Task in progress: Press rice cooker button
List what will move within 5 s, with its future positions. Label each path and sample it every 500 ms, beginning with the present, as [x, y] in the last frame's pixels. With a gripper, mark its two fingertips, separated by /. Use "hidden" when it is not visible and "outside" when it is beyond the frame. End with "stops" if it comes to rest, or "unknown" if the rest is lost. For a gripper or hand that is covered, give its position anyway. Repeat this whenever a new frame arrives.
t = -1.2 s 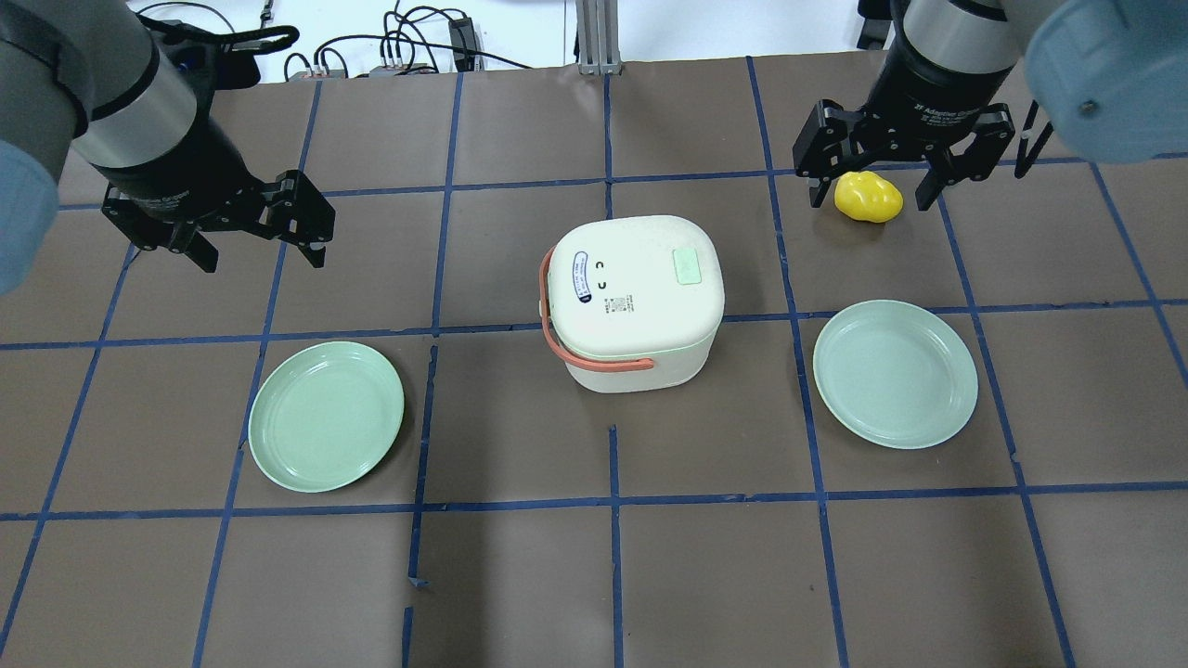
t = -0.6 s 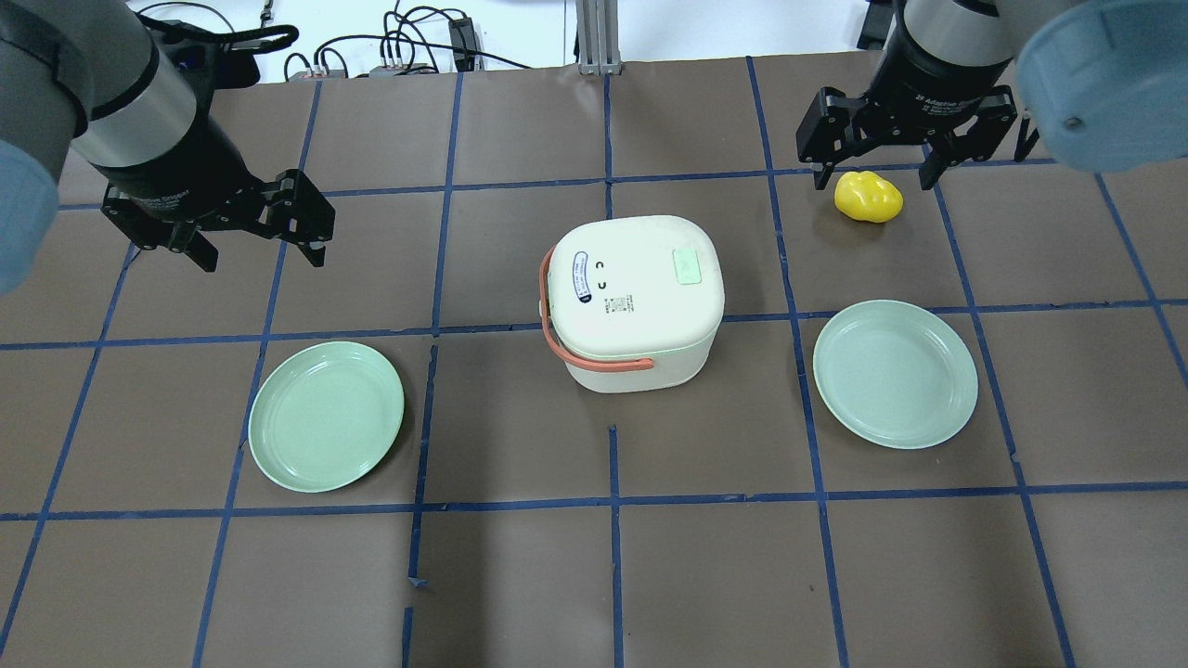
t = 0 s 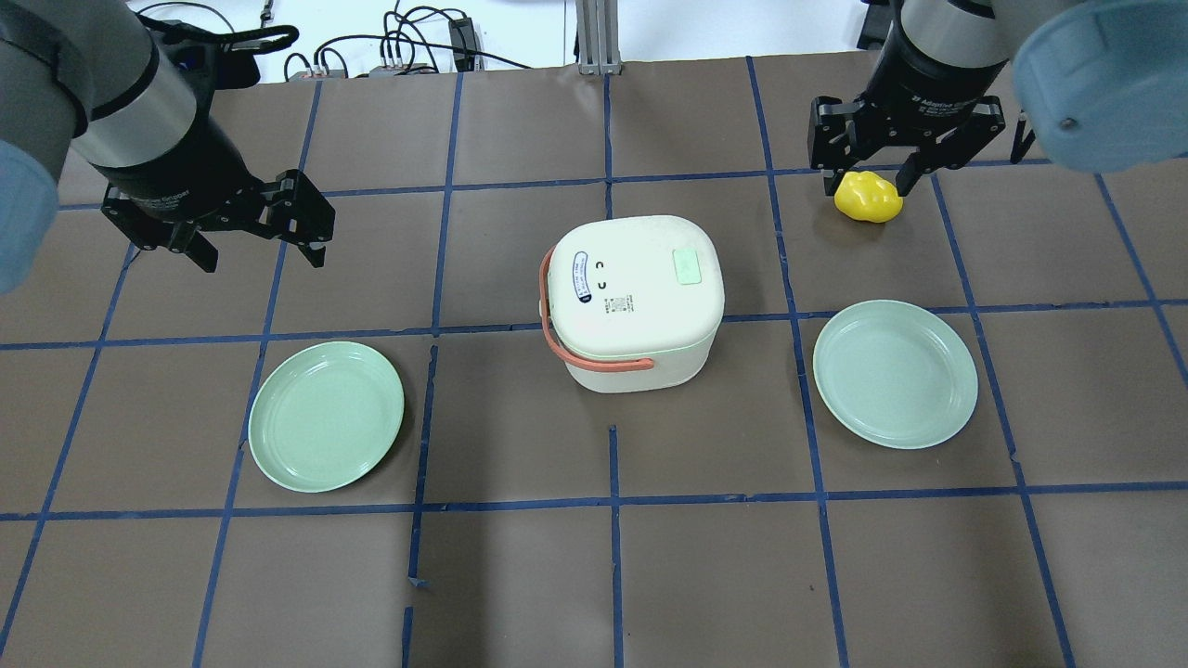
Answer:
robot's right gripper: [836, 189]/[878, 189] [785, 193]/[786, 193] [717, 194]/[717, 194] [695, 200]/[695, 200] [687, 218]/[687, 218] [688, 229]/[688, 229] [689, 238]/[689, 238] [689, 241]/[689, 241] [688, 249]/[688, 249] stops

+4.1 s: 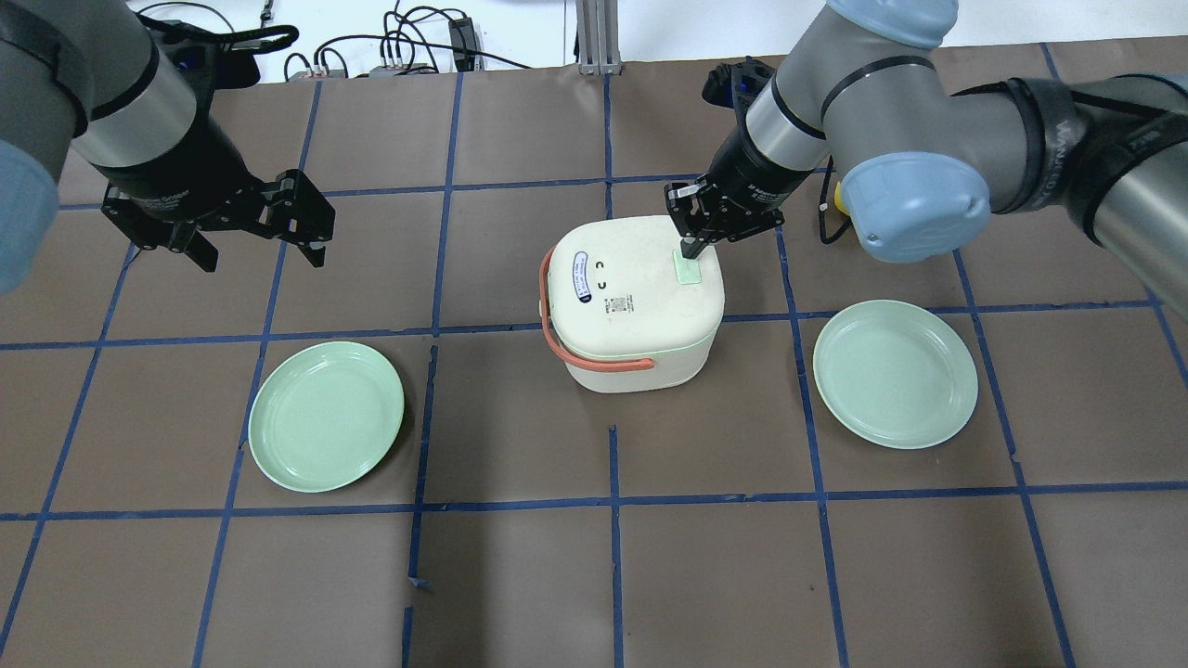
robot's right gripper: [688, 250]/[688, 250] [688, 249]/[688, 249] [687, 252]/[687, 252] [688, 251]/[689, 251] [698, 240]/[736, 242] [738, 212]/[832, 215] [816, 175]/[926, 180] [833, 231]/[931, 240] [831, 233]/[929, 243] [832, 218]/[932, 228] [830, 178]/[929, 186]

